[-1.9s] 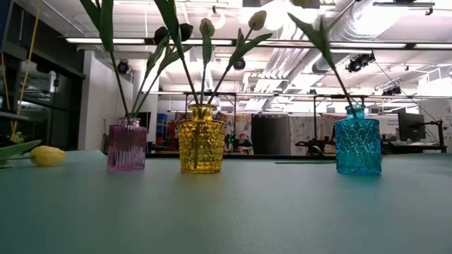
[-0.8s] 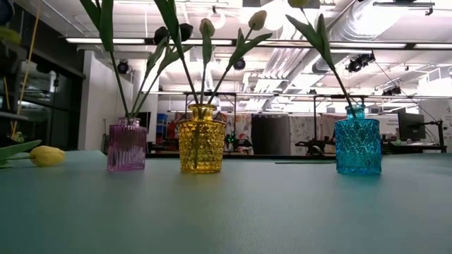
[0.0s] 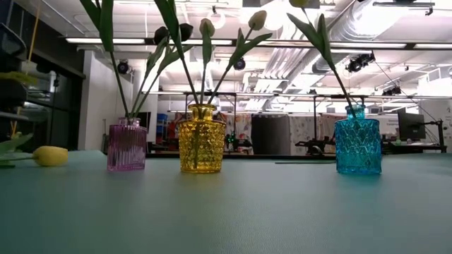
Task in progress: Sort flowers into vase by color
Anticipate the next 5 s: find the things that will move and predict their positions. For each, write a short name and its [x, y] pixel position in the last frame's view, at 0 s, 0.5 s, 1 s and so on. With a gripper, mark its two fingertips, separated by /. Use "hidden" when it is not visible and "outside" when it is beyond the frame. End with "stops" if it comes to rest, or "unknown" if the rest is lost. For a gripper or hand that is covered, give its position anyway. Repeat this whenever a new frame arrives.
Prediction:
yellow tulip with green leaves: [32, 153] [48, 13] hidden hidden hidden hidden hidden hidden [371, 2] [339, 32] [333, 46]
robot's left gripper: outside [43, 37]/[43, 36] outside outside outside outside outside outside outside outside outside
robot's right gripper: outside/[359, 1] outside/[359, 2] outside outside outside outside outside outside outside outside [320, 17]/[320, 17]

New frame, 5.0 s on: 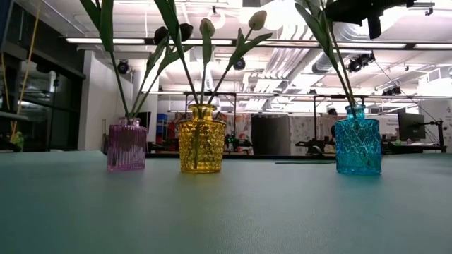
yellow tulip with green leaves: [333, 46] [333, 58] [333, 70] stops
yellow tulip with green leaves: [328, 160] [328, 160] [328, 160] [328, 160] [328, 160] [328, 160] [328, 160] [329, 159] [337, 82] [351, 22] [349, 27]
robot's left gripper: outside outside outside outside outside [181, 2]/outside [177, 13]/[185, 3] [176, 16]/[184, 6] [176, 16]/[184, 5] outside outside
robot's right gripper: [320, 17]/[320, 17] [318, 27]/[318, 27] [326, 19]/[330, 34] [371, 50]/[394, 66] [367, 105]/[389, 116] [337, 137]/[353, 146] [339, 159]/[351, 168] [354, 170]/[355, 170] [327, 98]/[327, 98] [348, 23]/[348, 23] [344, 11]/[344, 11]

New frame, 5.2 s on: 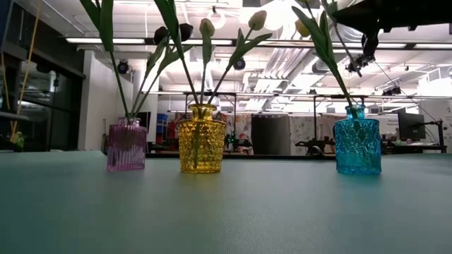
yellow tulip with green leaves: [339, 30] [342, 40] [344, 47] [344, 54] [343, 65] stops
robot's left gripper: outside outside outside outside outside outside outside outside [128, 20]/[128, 20] [129, 26]/[129, 26] [130, 27]/[130, 27]
robot's right gripper: [333, 17]/[333, 18] [334, 10]/[334, 10] [334, 14]/[334, 14] [337, 15]/[337, 16] [356, 13]/[342, 38] outside/[374, 28] [404, 1]/[393, 19] [392, 3]/[392, 3] outside outside [368, 2]/[368, 2]

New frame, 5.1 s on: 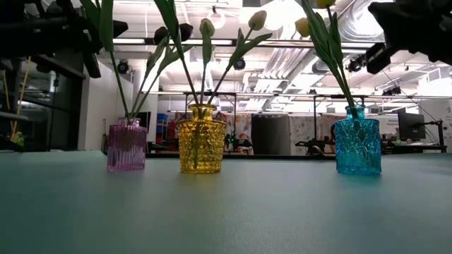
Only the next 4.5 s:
robot's left gripper: [130, 27]/[130, 27] [130, 34]/[130, 34] [119, 63]/[119, 63] [117, 59]/[117, 59] stops
robot's right gripper: [369, 8]/[369, 8] [364, 57]/[363, 57] [373, 41]/[373, 41] stops

